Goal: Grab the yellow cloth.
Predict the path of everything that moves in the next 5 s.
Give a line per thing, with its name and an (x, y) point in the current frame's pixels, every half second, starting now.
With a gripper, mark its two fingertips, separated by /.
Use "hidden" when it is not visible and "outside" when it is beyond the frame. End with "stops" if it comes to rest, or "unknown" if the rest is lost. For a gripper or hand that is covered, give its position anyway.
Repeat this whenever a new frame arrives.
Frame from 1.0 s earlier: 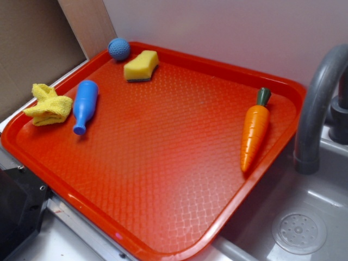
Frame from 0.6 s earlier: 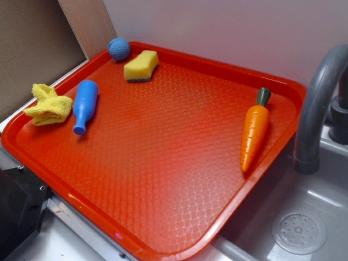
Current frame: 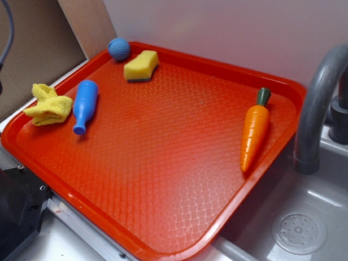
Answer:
yellow cloth: (48, 107) (48, 107) (48, 107) (50, 106) (57, 99) (56, 98) (58, 98) (67, 93) (68, 92) stops
black gripper: outside outside (19, 118)/(18, 86) (30, 124)/(31, 95) (40, 114)/(41, 91) (24, 133)/(30, 103) (36, 140)/(43, 109) (51, 133)/(56, 102) (47, 118)/(52, 89) (53, 111)/(58, 80) (64, 110)/(70, 80)

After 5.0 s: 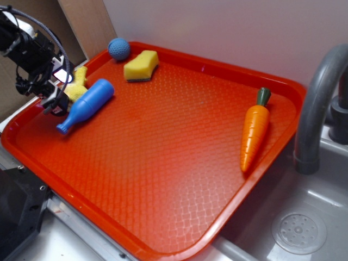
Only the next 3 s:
yellow cloth: (70, 92) (72, 91) (73, 91) (72, 91) (71, 91) (63, 64) (55, 36)
black gripper: (64, 110)/(70, 80) (66, 110)/(71, 80) (66, 107)/(70, 85) (64, 101)/(67, 85) (62, 99)/(65, 86) (41, 51)/(44, 43) (20, 2)/(24, 0)

